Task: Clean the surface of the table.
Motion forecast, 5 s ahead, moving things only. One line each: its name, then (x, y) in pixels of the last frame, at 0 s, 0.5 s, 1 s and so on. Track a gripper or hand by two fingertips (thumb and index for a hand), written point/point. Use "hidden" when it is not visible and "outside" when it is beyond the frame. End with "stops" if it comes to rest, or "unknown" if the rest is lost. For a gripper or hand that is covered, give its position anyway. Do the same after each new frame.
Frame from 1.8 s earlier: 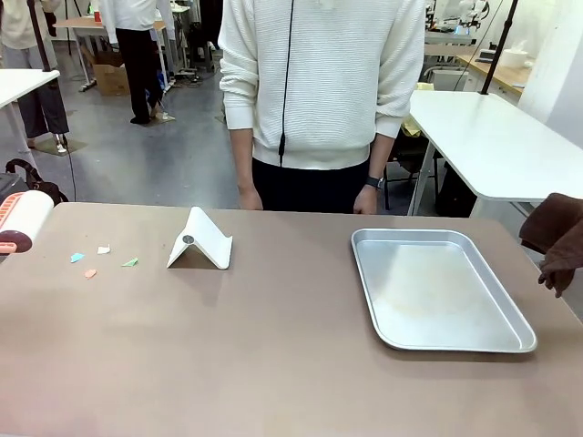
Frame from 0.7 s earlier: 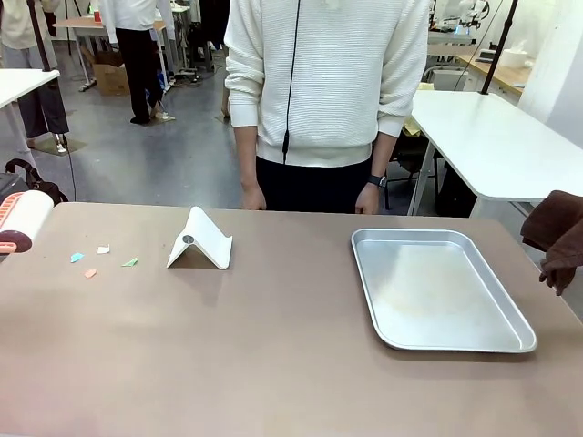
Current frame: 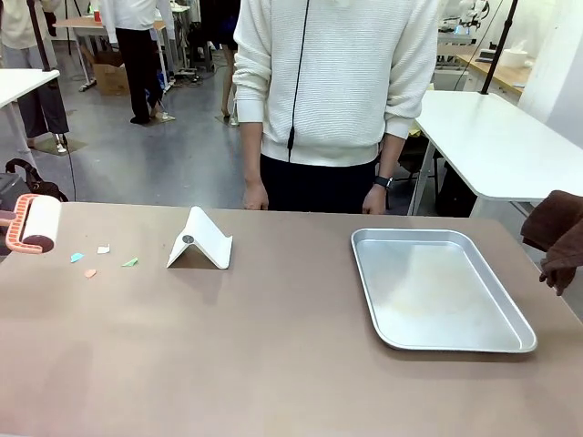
pink lint roller with black handle: (20, 223) (27, 237) (30, 251) (35, 256) (50, 254) (70, 249) (90, 246) (104, 244) (85, 223) (44, 203) (3, 194)
blue paper scrap: (77, 258) (77, 258) (77, 258) (69, 255) hidden (101, 238) hidden (134, 249) (114, 223) hidden hidden
white paper scrap: (104, 249) (104, 249) (104, 249) (104, 249) hidden hidden hidden (142, 231) (122, 204) hidden hidden
orange paper scrap: (90, 273) (90, 273) (90, 273) (90, 273) hidden hidden (132, 252) (142, 255) (131, 234) hidden hidden
hand on the left: (266, 208)/(259, 218) (253, 208)/(246, 218) (249, 211)/(241, 220) (245, 213)/(237, 222) (242, 213)/(235, 223) (243, 214)/(236, 223) stops
hand on the right: (364, 213)/(372, 222) (355, 213)/(363, 222) (352, 213)/(359, 222) stops
robot's left gripper: outside outside outside (3, 241)/outside (22, 240)/(17, 248) (50, 237)/(44, 244) (73, 234)/(67, 240) (93, 232)/(87, 238) (67, 210)/(62, 218) outside outside

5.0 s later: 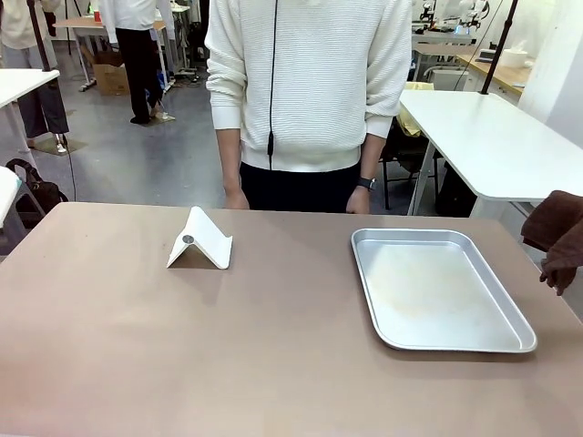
pink lint roller with black handle: (3, 194) (5, 205) (5, 204) (5, 204) (18, 200) (118, 185) (149, 187) (180, 189) (210, 191) (210, 210) (213, 215)
brown cloth: (559, 238) (559, 238) (559, 238) (559, 238) (526, 221) (385, 214) (361, 228) (337, 242) (312, 256) (304, 262) (304, 268)
blue paper scrap: hidden hidden hidden hidden hidden (165, 188) (189, 192) (212, 195) (236, 198) (231, 217) (229, 223)
white paper scrap: hidden hidden hidden hidden (45, 159) (178, 163) (200, 170) (222, 176) (244, 183) (240, 202) (236, 209)
orange paper scrap: hidden hidden hidden hidden (39, 198) (187, 202) (208, 205) (230, 207) (251, 209) hidden hidden
robot's left gripper: outside outside outside outside outside (79, 160)/(76, 173) (179, 164)/(171, 174) (196, 171)/(188, 178) (197, 171)/(190, 179) (200, 191)/(192, 196) (205, 193)/(196, 197)
robot's right gripper: outside outside outside outside (539, 195)/(541, 192) (397, 185)/(397, 182) (314, 218)/(313, 216) (315, 232)/(314, 230) (314, 234)/(313, 231) (304, 241)/(303, 238) (308, 245)/(307, 242)

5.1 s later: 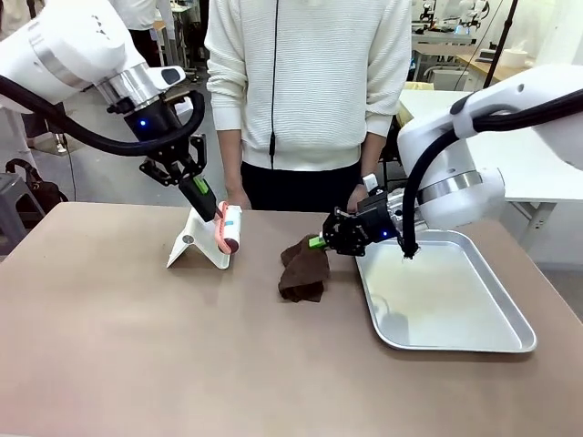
pink lint roller with black handle: (213, 215) (211, 226) (211, 229) (212, 230) (209, 232) (206, 234) stops
brown cloth: (304, 269) (308, 273) (303, 277) (302, 277) (303, 279) stops
blue paper scrap: (229, 223) (225, 234) (223, 239) (226, 241) stops
white paper scrap: (235, 209) (231, 222) (230, 228) (231, 230) stops
robot's left gripper: (206, 194)/(197, 198) (206, 203)/(197, 206) (207, 208)/(198, 211) (209, 210)/(200, 213) (212, 211)/(199, 214) (214, 208)/(189, 214) (206, 194)/(165, 204) (179, 186)/(136, 200) (114, 177)/(99, 212) (62, 172)/(84, 215) (45, 172)/(65, 215)
robot's right gripper: (312, 248)/(310, 246) (319, 258)/(317, 257) (313, 265)/(311, 263) (313, 267)/(311, 265) (313, 269)/(312, 268) (317, 273)/(309, 264) (326, 278)/(309, 256) (335, 271)/(315, 246) (387, 260)/(383, 222) (489, 249)/(508, 206) (516, 248)/(540, 210)

